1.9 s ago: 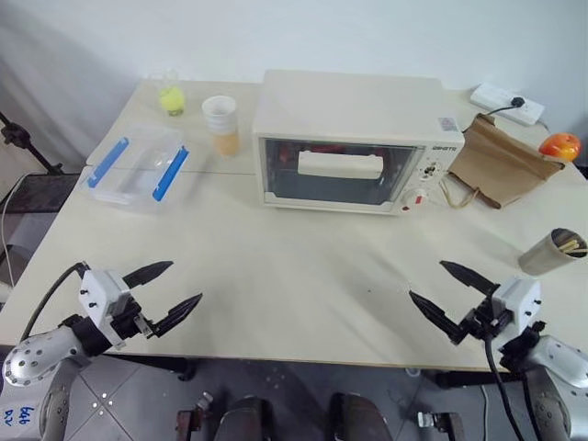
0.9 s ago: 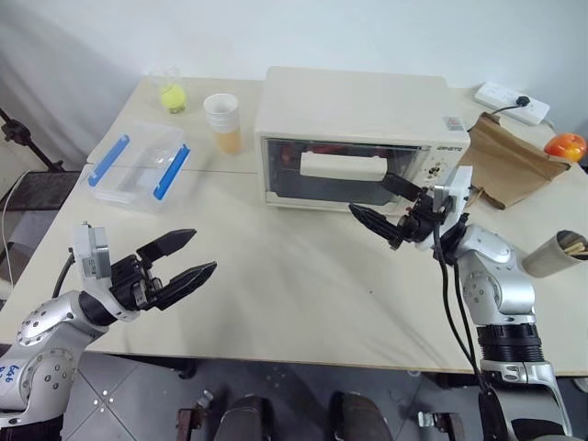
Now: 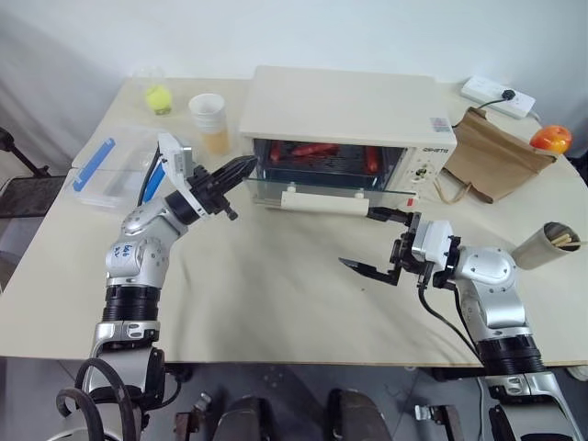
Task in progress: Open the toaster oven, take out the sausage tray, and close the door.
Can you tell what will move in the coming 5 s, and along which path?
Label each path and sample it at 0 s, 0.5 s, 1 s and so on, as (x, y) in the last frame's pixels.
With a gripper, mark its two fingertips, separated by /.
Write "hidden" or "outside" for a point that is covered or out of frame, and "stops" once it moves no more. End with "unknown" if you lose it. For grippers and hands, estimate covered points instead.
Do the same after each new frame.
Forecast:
glass oven door with white handle: (328, 196) (333, 225) (324, 241) (319, 240) (315, 241) (312, 241) (311, 242) (306, 242) (305, 238) (312, 239) (315, 238)
metal baking tray: (322, 153) (340, 153) (334, 152) (328, 151) (323, 150) (319, 150) (314, 151) (308, 156) (309, 171) (315, 197) (320, 212)
red sausage: (276, 151) (292, 149) (286, 150) (280, 148) (276, 149) (271, 150) (266, 151) (259, 154) (260, 164) (263, 190) (264, 206)
red sausage: (313, 149) (331, 150) (325, 150) (319, 148) (314, 147) (311, 148) (308, 150) (302, 155) (302, 170) (307, 192) (311, 205)
red sausage: (371, 158) (389, 161) (381, 158) (376, 156) (372, 155) (367, 156) (362, 156) (356, 160) (360, 178) (368, 200) (377, 214)
left gripper: (256, 157)/(258, 161) (274, 198)/(277, 202) (279, 235)/(280, 239) (250, 220)/(263, 237) (218, 201)/(246, 225) (223, 188)/(252, 216) (237, 175)/(264, 205) (249, 151)/(273, 179) (253, 147)/(277, 172) (245, 147)/(269, 172) (228, 180)/(244, 190)
right gripper: (358, 210)/(338, 258) (401, 243)/(380, 286) (443, 211)/(410, 251) (338, 166)/(320, 209) (328, 159)/(317, 181) (320, 160)/(314, 171) (314, 163)/(312, 167) (316, 172)/(315, 176) (317, 194)/(317, 199) (323, 219)/(324, 225) (329, 234)/(331, 242)

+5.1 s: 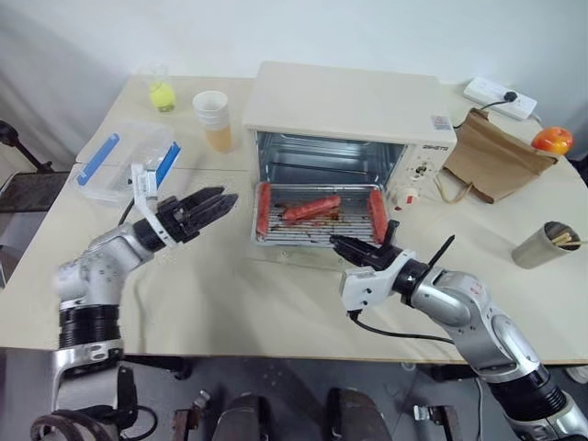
metal baking tray: (321, 215) (315, 216) (314, 216) (311, 218) (310, 219) (311, 220) (315, 219) (317, 217) (314, 218) (312, 220) (308, 222)
red sausage: (264, 209) (258, 214) (259, 214) (259, 215) (254, 216) (266, 218) (265, 219) (268, 215) (282, 215) (296, 214) (307, 214)
red sausage: (311, 208) (306, 208) (304, 209) (302, 209) (302, 209) (305, 212) (306, 210) (326, 232) (327, 229) (327, 226) (327, 224)
red sausage: (379, 216) (373, 213) (370, 212) (367, 212) (367, 212) (368, 215) (370, 210) (375, 210) (372, 212) (368, 214) (365, 215)
left gripper: (224, 188)/(238, 195) (245, 210)/(249, 215) (253, 213)/(253, 218) (258, 210)/(256, 216) (248, 205)/(246, 213) (241, 209)/(238, 216) (257, 217)/(255, 223) (262, 213)/(258, 220) (266, 212)/(262, 219) (270, 212)/(267, 219) (276, 215)/(273, 223)

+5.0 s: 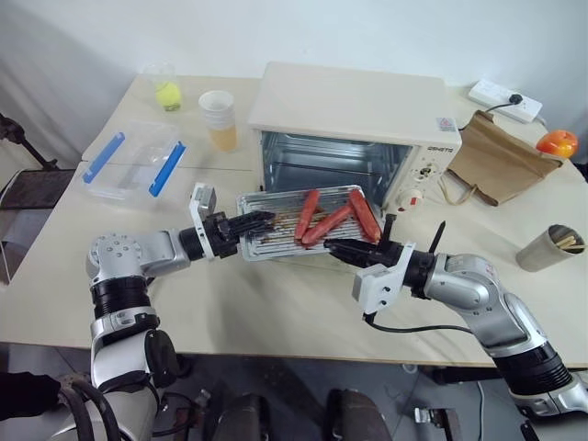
glass oven door with white handle: (320, 238) (320, 238) (321, 239) (317, 240) (318, 240) (323, 229) (332, 175) (342, 175) (352, 177) (363, 180) (369, 182)
metal baking tray: (308, 222) (268, 232) (227, 242) (153, 236) (122, 228) (130, 229) (147, 231) (214, 243) (261, 255) (307, 267) (336, 275)
red sausage: (307, 214) (267, 224) (227, 234) (156, 227) (106, 232) (114, 232) (135, 232) (197, 238) (257, 258) (318, 278) (356, 289)
red sausage: (327, 224) (294, 232) (260, 240) (193, 222) (157, 209) (167, 211) (188, 216) (248, 241) (290, 264) (331, 287) (357, 300)
red sausage: (365, 215) (323, 213) (282, 211) (198, 185) (152, 176) (164, 177) (188, 182) (266, 207) (313, 236) (360, 266) (389, 284)
left gripper: (276, 215)/(273, 223) (238, 232)/(236, 240) (201, 249)/(199, 256) (134, 255)/(139, 261) (104, 251)/(109, 256) (112, 250)/(118, 255) (130, 249)/(136, 255) (187, 253)/(187, 261) (233, 257)/(233, 264) (280, 261)/(278, 267) (309, 264)/(306, 269)
right gripper: (323, 242)/(328, 249) (358, 232)/(353, 251) (393, 222)/(378, 254) (419, 247)/(413, 256) (401, 261)/(400, 264) (390, 243)/(390, 247) (395, 182)/(394, 186) (430, 227)/(412, 268) (457, 248)/(437, 289) (484, 269)/(462, 311) (500, 283)/(478, 325)

